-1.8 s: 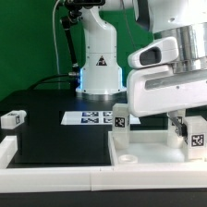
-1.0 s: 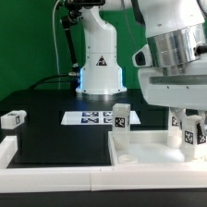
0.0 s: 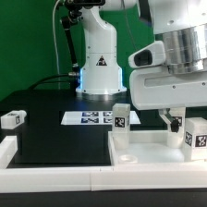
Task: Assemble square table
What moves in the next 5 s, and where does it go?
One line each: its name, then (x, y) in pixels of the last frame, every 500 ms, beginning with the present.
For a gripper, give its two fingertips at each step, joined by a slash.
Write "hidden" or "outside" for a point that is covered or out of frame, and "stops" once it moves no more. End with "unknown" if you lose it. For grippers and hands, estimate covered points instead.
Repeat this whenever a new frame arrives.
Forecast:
gripper: (179, 131)/outside (181, 136)/outside (188, 134)/(205, 132) (192, 132)/outside (196, 132)/outside (190, 133)/outside (185, 133)/outside (178, 137)/outside (186, 135)/(205, 134) (185, 134)/(201, 136) (188, 132)/(196, 137)

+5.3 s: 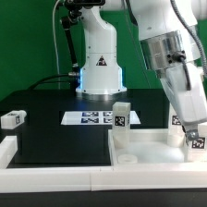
gripper: (189, 132)/(193, 137) (190, 132)/(192, 138) (172, 114)/(179, 123) (163, 107)/(170, 114) (145, 102)/(154, 106) (101, 92)/(118, 89) (79, 99)/(107, 93) (40, 109)/(70, 102) (29, 108)/(55, 102) (18, 105)/(43, 100) (6, 108)/(29, 104)

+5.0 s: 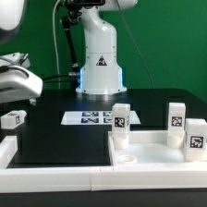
white table leg: (14, 119) (14, 119) (14, 119) (14, 119) (15, 119) (16, 118) (19, 112) (32, 96) (46, 80) (61, 82) (76, 83)
gripper: (6, 108)/(29, 104) (1, 110)/(24, 106) outside/(14, 113) outside/(20, 117) (8, 120)/(21, 119) (10, 120)/(19, 119) (11, 112)/(21, 111) (17, 98)/(28, 96) (39, 81)/(53, 80) (45, 73)/(61, 72) (86, 76)/(103, 76)

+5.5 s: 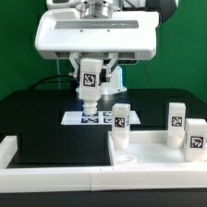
white table leg: (91, 85) (109, 99) (126, 114) (127, 126) (128, 132) (128, 134) (129, 133) (130, 135) (128, 139) stops
gripper: (83, 79)/(100, 80) (115, 104)/(133, 104) (129, 111)/(147, 111) (118, 121)/(136, 121) (121, 128)/(139, 128) (120, 128)/(138, 129) (121, 126)/(138, 126) (122, 130)/(139, 131) (120, 134)/(138, 135) (110, 135)/(148, 136) (114, 132)/(153, 131)

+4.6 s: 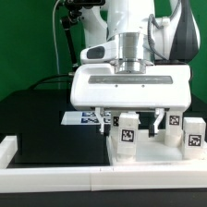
gripper: (110, 135)/(149, 136) (114, 127)/(153, 125) (110, 130)/(149, 127) (109, 131)/(147, 130) (113, 132)/(143, 133) (122, 131)/(136, 134) (126, 132)/(129, 136) (126, 132)/(128, 138) (119, 132)/(144, 137) (116, 135)/(154, 136) (122, 135)/(138, 137)

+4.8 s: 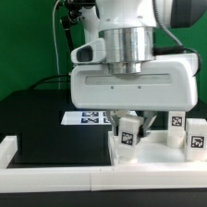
white table leg: (129, 141) (125, 140) (126, 141) (127, 141) (127, 142) (128, 142) (130, 142) (127, 142) stops
gripper: (120, 135)/(142, 137) (123, 134)/(132, 139) (127, 134)/(128, 139) (121, 131)/(147, 137) (112, 133)/(150, 134) (122, 133)/(137, 135) (134, 132)/(135, 138) (127, 132)/(139, 140) (118, 134)/(146, 139) (113, 136)/(149, 137) (122, 136)/(137, 138)

